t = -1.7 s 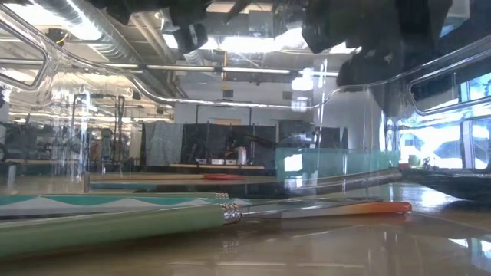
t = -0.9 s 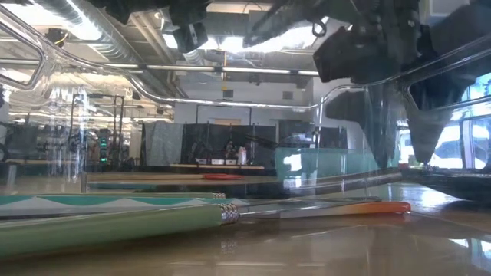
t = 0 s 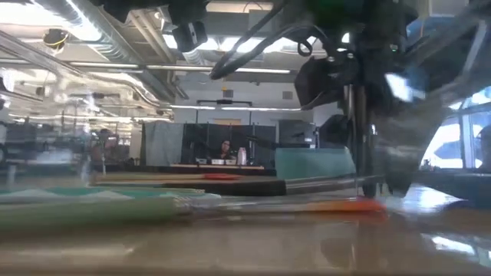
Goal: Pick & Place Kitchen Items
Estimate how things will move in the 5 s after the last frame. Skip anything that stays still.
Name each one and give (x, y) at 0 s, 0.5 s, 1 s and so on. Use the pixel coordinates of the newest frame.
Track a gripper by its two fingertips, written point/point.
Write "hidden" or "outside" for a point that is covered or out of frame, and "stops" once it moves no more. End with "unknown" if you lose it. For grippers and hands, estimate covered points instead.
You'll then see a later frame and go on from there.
clear plastic bin: (230, 138) (237, 116) (239, 106) (240, 109) (236, 124) (233, 132) (229, 132) (214, 131) stops
green-handled knife: (157, 209) (176, 187) (184, 177) (186, 180) (173, 195) (164, 202) (162, 202) (157, 200) stops
orange and white handled utensil: (292, 207) (305, 196) (311, 191) (313, 194) (291, 201) (277, 205) (272, 204) (257, 201) stops
teal and white patterned utensil: (130, 195) (150, 179) (157, 172) (160, 174) (151, 185) (145, 190) (142, 190) (129, 189) stops
black and steel serving spoon: (341, 184) (341, 184) (341, 184) (341, 184) (340, 184) (340, 183) (340, 183) (337, 180) (336, 171) (336, 161) (334, 125)
robot's right gripper: (397, 200)/(373, 201) (405, 201)/(396, 202) (407, 202)/(398, 202) (416, 202)/(394, 203) (404, 179)/(383, 184) (417, 162)/(395, 168) (397, 174)/(382, 178) (360, 178)/(355, 179) (367, 194)/(361, 195) (367, 194)/(366, 195) (357, 145)/(355, 144)

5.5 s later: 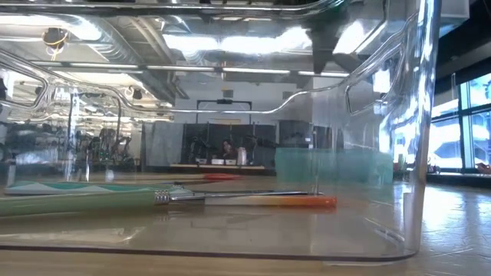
black and steel serving spoon: (334, 58) (331, 42) (321, 57) (311, 71) (302, 77) (293, 78) (292, 79) (292, 80) (285, 71) (290, 67) (322, 12)
robot's left gripper: outside outside outside (229, 22)/(231, 10) (242, 62)/(244, 54) (250, 81)/(251, 70) (252, 93)/(253, 84) (248, 92)/(248, 91) (241, 81)/(241, 80) (240, 78)/(240, 78) (244, 25)/(242, 25)
robot's right gripper: (317, 73)/(318, 72) (306, 51)/(307, 48) (326, 84)/(328, 79) (331, 79)/(331, 74) (322, 86)/(322, 82) (318, 85)/(317, 81) (316, 86)/(314, 81) (316, 90)/(314, 85) (291, 34)/(295, 44) outside outside

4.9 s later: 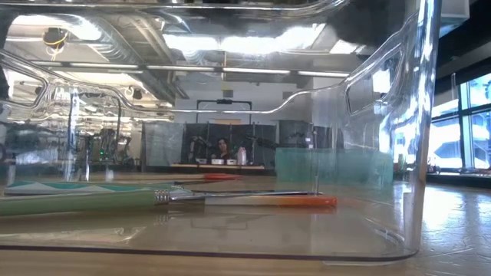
black and steel serving spoon: (322, 12) hidden hidden hidden hidden hidden hidden (310, 107) (313, 129) (317, 143) (318, 155)
robot's left gripper: (244, 35)/(243, 35) (237, 4)/(236, 4) (229, 19)/(228, 19) (222, 17)/(220, 16) (219, 12)/(217, 11) outside outside outside outside outside outside
robot's right gripper: outside outside outside outside outside (276, 48)/(276, 52) (306, 108)/(306, 111) (301, 117)/(300, 119) (305, 147)/(305, 148) (314, 163)/(314, 164) (317, 165)/(318, 167)

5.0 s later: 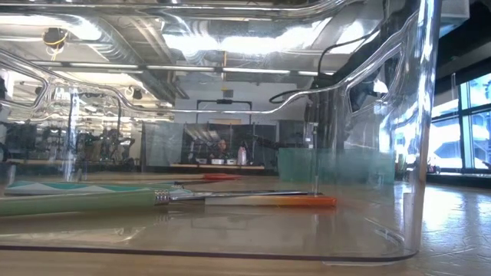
clear plastic bin: (211, 130) (211, 130) (211, 130) (211, 130) (211, 130) (212, 130) (215, 131) (219, 132) stops
teal and white patterned utensil: (127, 189) (127, 189) (127, 189) (127, 189) (127, 189) (125, 189) (120, 189) (114, 190) stops
blue-handled utensil: (169, 184) (169, 184) (169, 184) (169, 184) (169, 184) (171, 184) (179, 186) (188, 187) (204, 189) (211, 189) (211, 189)
robot's left gripper: outside outside outside outside (194, 99)/(202, 95) (203, 152)/(204, 152) (202, 180)/(202, 180) (223, 186)/(224, 186) (252, 183)/(252, 183) (255, 117)/(255, 117) (205, 91)/(206, 89)
robot's right gripper: (317, 165)/(318, 167) (320, 145)/(322, 150) (302, 101)/(303, 111) (290, 74)/(284, 89) (276, 71)/(269, 83) (279, 81)/(277, 89) (313, 119)/(313, 119) (326, 135)/(326, 135) (320, 120)/(320, 120) (310, 117)/(309, 117) (278, 156)/(267, 158)

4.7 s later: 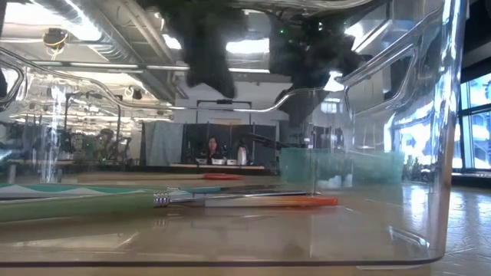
blue-handled utensil: (211, 189) (211, 189) (211, 189) (202, 185) stops
robot's left gripper: (233, 97)/(233, 96) (196, 77)/(197, 76) (189, 26)/(190, 25) (181, 32)/(182, 31) (171, 41)/(172, 40) (144, 130)/(145, 129) (173, 98)/(173, 98) (172, 138)/(171, 136) (173, 143)/(178, 135) (164, 150)/(161, 144) (151, 164)/(147, 161)
robot's right gripper: (295, 122)/(291, 126) (279, 172)/(265, 173) (274, 201)/(260, 196) (269, 203)/(266, 201) (263, 202)/(264, 202) (263, 197)/(265, 201) (260, 192)/(262, 198) (261, 194)/(259, 196) (252, 192)/(251, 193) (242, 189)/(243, 190) (243, 190)/(245, 190)

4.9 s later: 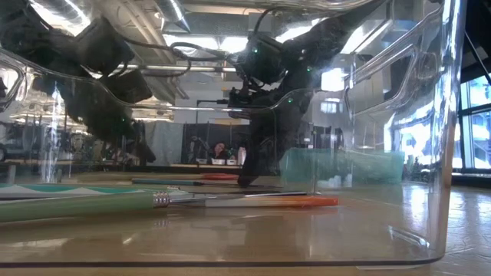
robot's left gripper: (155, 159)/(152, 156) (142, 172)/(140, 167) (168, 144)/(172, 135) (168, 135)/(173, 125) (157, 142)/(150, 140) (157, 157)/(150, 159) (164, 150)/(158, 151) stops
robot's right gripper: (243, 189)/(245, 190) (243, 190)/(246, 191) (240, 188)/(243, 190) (238, 187)/(241, 189) (240, 189)/(242, 189) (247, 195)/(249, 190) (248, 205)/(248, 201) stops

